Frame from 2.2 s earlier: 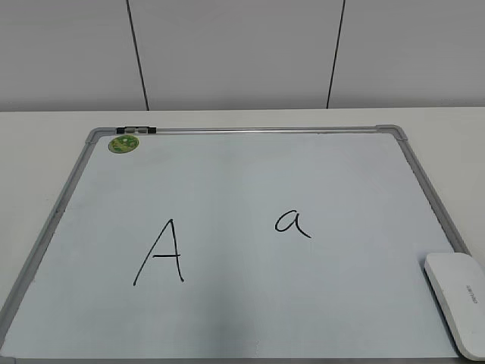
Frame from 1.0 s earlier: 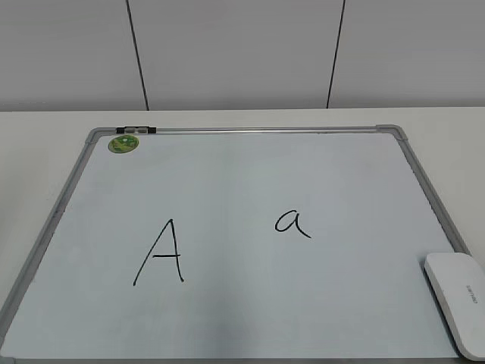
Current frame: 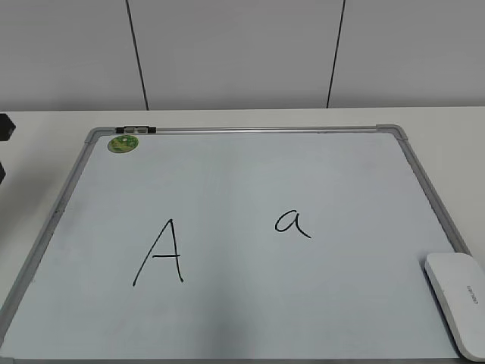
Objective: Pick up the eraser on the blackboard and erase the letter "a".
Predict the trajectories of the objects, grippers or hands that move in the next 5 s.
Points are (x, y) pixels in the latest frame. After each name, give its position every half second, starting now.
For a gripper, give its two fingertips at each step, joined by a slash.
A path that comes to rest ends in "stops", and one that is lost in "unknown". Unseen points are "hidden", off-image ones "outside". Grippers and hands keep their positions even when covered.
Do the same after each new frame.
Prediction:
robot's left gripper: (8, 158)/(29, 157) (35, 167)/(54, 167) (52, 190)/(69, 189) (58, 206)/(75, 205) (61, 208)/(77, 208) (70, 208)/(73, 208) (70, 208)/(73, 208) (71, 208)/(75, 208) stops
robot's right gripper: outside outside outside outside outside outside outside outside (476, 300)/outside (450, 301)/outside (440, 304)/outside

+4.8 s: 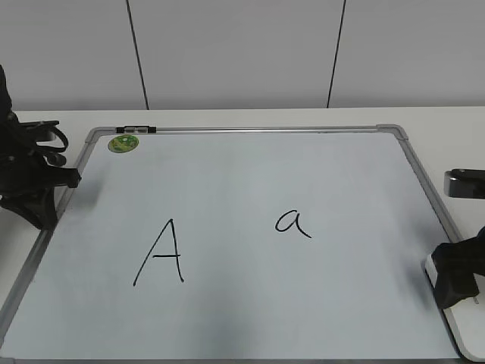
white board eraser: (462, 305) (462, 305) (462, 305) (452, 270) (401, 239) (343, 224) (322, 226) (284, 237) (265, 198) (349, 150) (416, 168)
robot's right gripper: (443, 304)/outside (438, 308)/outside (444, 308)/outside (438, 293)/(482, 293) (374, 233)/(413, 229) (311, 220)/(344, 215) (299, 227)/(332, 220) (255, 249)/(287, 239) (235, 190)/(266, 180) (334, 137)/(368, 132) (401, 182)/(438, 180)

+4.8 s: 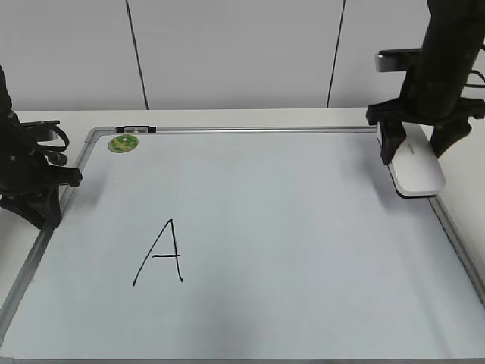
white board eraser: (411, 158) (423, 183) (428, 197) (425, 202) (423, 206) stops
robot's left gripper: (72, 209)/(83, 208) (72, 209)/(83, 208) (72, 209)/(83, 208) (72, 209)/(83, 208) (72, 209)/(83, 208) (73, 209)/(84, 208) (50, 167)/(88, 168) outside/(47, 114) outside outside outside
robot's right gripper: (387, 161)/(424, 159) (400, 189)/(437, 188) (407, 194)/(443, 195) (402, 205)/(438, 206) (402, 205)/(437, 207) (396, 206)/(440, 208) (401, 176)/(447, 176) (419, 126)/(468, 129) (458, 146)/outside outside outside

